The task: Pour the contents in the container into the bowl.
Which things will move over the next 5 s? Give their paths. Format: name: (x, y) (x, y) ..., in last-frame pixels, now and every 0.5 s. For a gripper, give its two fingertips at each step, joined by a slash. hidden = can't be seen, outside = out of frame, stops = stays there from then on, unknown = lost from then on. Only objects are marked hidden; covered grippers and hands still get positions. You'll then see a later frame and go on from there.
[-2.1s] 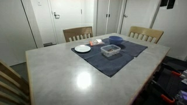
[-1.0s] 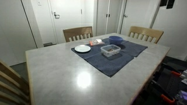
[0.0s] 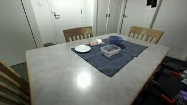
black two-finger gripper: (148, 5)/(153, 7) (137, 11)/(141, 13) (132, 13)/(137, 15) (127, 16)/(132, 17) (118, 21)/(124, 22) (110, 26)/(116, 28) (103, 31)/(110, 32) (98, 35)/(107, 36) (96, 39)/(106, 39) (98, 45)/(108, 43) (100, 49)/(111, 47)

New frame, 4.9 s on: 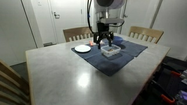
black two-finger gripper: (99, 49)/(110, 46) (103, 50)/(113, 47) (105, 51)/(114, 47) (104, 51)/(113, 47) (103, 54)/(112, 49) (101, 55)/(111, 51) (99, 55)/(109, 51) (100, 53)/(110, 50) (100, 51)/(109, 48) (98, 50)/(107, 47) (97, 50)/(107, 48)

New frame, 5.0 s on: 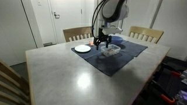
clear plastic container: (111, 50) (111, 50) (110, 50) (110, 50) (110, 50) (112, 50) (115, 49) (118, 44) (120, 39) (120, 34) (119, 31)
black two-finger gripper: (97, 50)/(107, 48) (97, 52)/(106, 49) (97, 54)/(106, 51) (99, 54)/(104, 52) (100, 52)/(103, 51) (102, 52)/(103, 52) (105, 51)/(106, 50) (108, 47)/(109, 47) (110, 42)/(111, 42) (110, 37)/(112, 37) (109, 33)/(111, 33)

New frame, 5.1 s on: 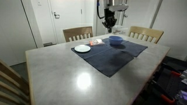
clear plastic container: (119, 30) (119, 30) (117, 29) (116, 29) (114, 28) (111, 28) (108, 29) (106, 30) (104, 32) (107, 31) (110, 30)
black two-finger gripper: (109, 32)/(111, 32) (109, 32)/(111, 32) (108, 31)/(110, 31) (108, 29)/(109, 29) (106, 27)/(107, 27) (103, 26)/(104, 26) (101, 26)/(102, 26) (100, 27)/(101, 27) (99, 27)/(100, 28) (102, 27)/(103, 27) (105, 26)/(106, 26)

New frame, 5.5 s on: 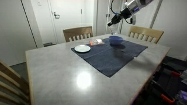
black two-finger gripper: (108, 25)/(109, 25) (111, 25)/(112, 25) (113, 25)/(113, 25) stops

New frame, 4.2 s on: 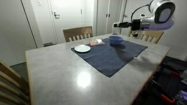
clear plastic container: (116, 29) (116, 29) (116, 29) (116, 29) (116, 29) (116, 29) (117, 29) (119, 30) (121, 30) stops
black two-finger gripper: (114, 26)/(115, 25) (114, 25)/(115, 25) (114, 25)/(115, 25) (114, 25)/(115, 25) (114, 25)/(115, 25) (114, 25)/(115, 25) (114, 26)/(115, 25) (116, 26)/(117, 25) (118, 25)/(118, 25) stops

